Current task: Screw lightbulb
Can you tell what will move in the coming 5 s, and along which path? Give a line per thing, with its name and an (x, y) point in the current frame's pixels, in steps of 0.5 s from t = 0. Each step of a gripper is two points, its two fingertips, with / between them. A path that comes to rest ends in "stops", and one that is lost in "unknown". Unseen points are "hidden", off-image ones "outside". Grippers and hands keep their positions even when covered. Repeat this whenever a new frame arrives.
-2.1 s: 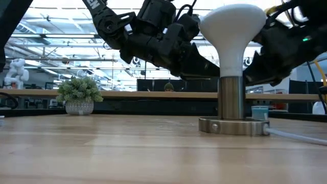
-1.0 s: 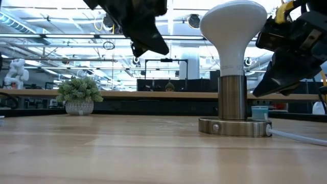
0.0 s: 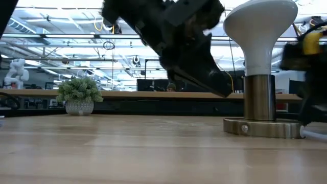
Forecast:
white light bulb: (260, 35) (260, 35) (223, 45) (197, 53) (186, 56) (186, 56) (186, 56) (186, 56) (193, 57) (197, 57) (202, 57)
metal lamp base with cord: (262, 111) (262, 111) (223, 110) (196, 109) (185, 109) (185, 109) (185, 109) (185, 109) (192, 108) (199, 108) (204, 107)
robot's left gripper: (226, 94)/(226, 94) (219, 78)/(219, 78) (214, 63)/(214, 63) (187, 44)/(187, 44) (142, 34)/(142, 34) (144, 55)/(144, 55) (162, 93)/(162, 93) (182, 71)/(182, 71) (196, 84)/(196, 84) (200, 84)/(200, 84) (195, 86)/(195, 86)
robot's right gripper: (298, 125)/(298, 125) (308, 89)/(308, 89) (236, 117)/(236, 117) (207, 97)/(207, 97) (242, 45)/(242, 45) (236, 56)/(236, 56) (209, 70)/(209, 70) (186, 73)/(186, 73) (180, 73)/(180, 73) (181, 77)/(181, 77) (199, 77)/(199, 77)

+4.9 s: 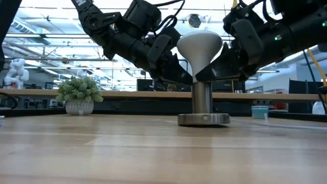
white light bulb: (200, 56) (210, 60) (209, 60) (211, 60) (212, 61) (210, 61) (207, 62) stops
metal lamp base with cord: (203, 107) (210, 109) (210, 109) (211, 109) (213, 109) (210, 109) stops
robot's left gripper: (197, 87)/(197, 87) (193, 83)/(193, 83) (191, 94)/(191, 94) (197, 117)/(197, 117) (197, 124)/(197, 124) (193, 130)/(193, 130) (190, 132)/(190, 132) (191, 132)/(191, 132) (192, 131)/(192, 131) (193, 130)/(193, 130) (190, 133)/(190, 133)
robot's right gripper: (196, 78)/(196, 78) (210, 83)/(210, 83) (220, 64)/(220, 64) (231, 50)/(231, 50) (224, 73)/(224, 73) (210, 83)/(210, 83) (219, 84)/(219, 84) (218, 82)/(221, 84) (211, 74)/(220, 78) (202, 76)/(209, 80) (202, 79)/(205, 80)

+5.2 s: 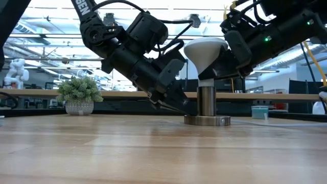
robot's left gripper: (188, 132)/(188, 132) (191, 118)/(191, 118) (181, 124)/(181, 124) (178, 122)/(178, 122) (182, 116)/(182, 116) (197, 111)/(197, 111) (192, 119)/(192, 119) (183, 122)/(183, 122) (182, 103)/(182, 103) (181, 100)/(181, 100) (178, 103)/(178, 103)
robot's right gripper: (202, 80)/(205, 81) (199, 76)/(203, 79) (198, 73)/(201, 77) (199, 74)/(202, 77) (200, 75)/(204, 77) (199, 75)/(203, 77) (200, 77)/(204, 79) (200, 76)/(203, 79) (202, 79)/(205, 82) (203, 80)/(206, 83) (221, 73)/(223, 76)

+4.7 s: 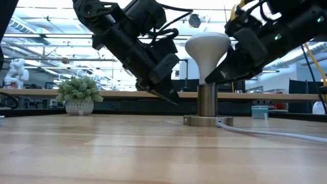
white light bulb: (207, 58) (207, 58) (207, 58) (207, 58) (207, 57) (207, 56) (204, 60) (204, 61) (205, 59) (202, 58) (200, 58)
metal lamp base with cord: (208, 109) (208, 109) (208, 109) (208, 109) (208, 109) (208, 109) (204, 109) (204, 109) (206, 109) (202, 109) (200, 109)
robot's left gripper: (178, 103)/(178, 103) (179, 103)/(179, 103) (189, 96)/(189, 96) (200, 81)/(200, 81) (203, 79)/(203, 79) (200, 83)/(200, 83) (190, 97)/(190, 97) (193, 88)/(193, 88) (200, 81)/(200, 81) (199, 84)/(199, 84) (189, 91)/(189, 91)
robot's right gripper: (206, 81)/(209, 83) (248, 86)/(248, 91) (235, 92)/(235, 93) (211, 77)/(211, 77) (209, 78)/(209, 78) (211, 80)/(211, 80) (215, 82)/(215, 82) (209, 78)/(209, 78) (208, 77)/(208, 77) (213, 81)/(213, 81) (217, 83)/(217, 83)

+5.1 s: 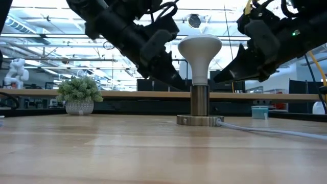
white light bulb: (200, 58) (200, 58) (200, 58) (200, 58) (199, 58) (199, 56) (198, 56) (198, 56) (198, 56) (196, 56) (194, 49)
robot's left gripper: (184, 91)/(184, 91) (178, 94)/(178, 94) (178, 95)/(178, 95) (185, 88)/(185, 88) (193, 78)/(193, 78) (191, 81)/(191, 81) (179, 92)/(179, 92) (177, 94)/(177, 94) (178, 94)/(178, 94) (189, 83)/(189, 83) (189, 70)/(189, 70)
robot's right gripper: (215, 81)/(215, 81) (218, 82)/(218, 82) (216, 81)/(217, 82) (208, 68)/(210, 72) (204, 72)/(204, 73) (210, 78)/(210, 78) (215, 86)/(215, 86) (217, 89)/(218, 89) (211, 84)/(216, 87) (191, 69)/(196, 73) (185, 55)/(189, 58)

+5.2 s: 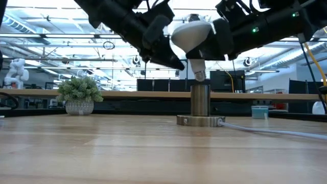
white light bulb: (194, 46) (206, 77) (219, 91) (227, 100) (226, 105) stops
robot's left gripper: (184, 68)/(184, 68) (175, 80)/(175, 80) (168, 91)/(168, 91) (168, 90)/(168, 90) (168, 90)/(168, 90) (165, 73)/(165, 73) (159, 78)/(159, 78) (129, 64)/(129, 64) (93, 55)/(93, 55) (80, 67)/(80, 67) (80, 74)/(80, 74)
robot's right gripper: (187, 55)/(191, 57) (202, 89)/(209, 88) (227, 105)/(233, 108) (227, 107)/(234, 110) (227, 106)/(234, 109) (262, 81)/(266, 90) (296, 92)/(296, 92) (294, 91)/(294, 92) (291, 89)/(291, 90) stops

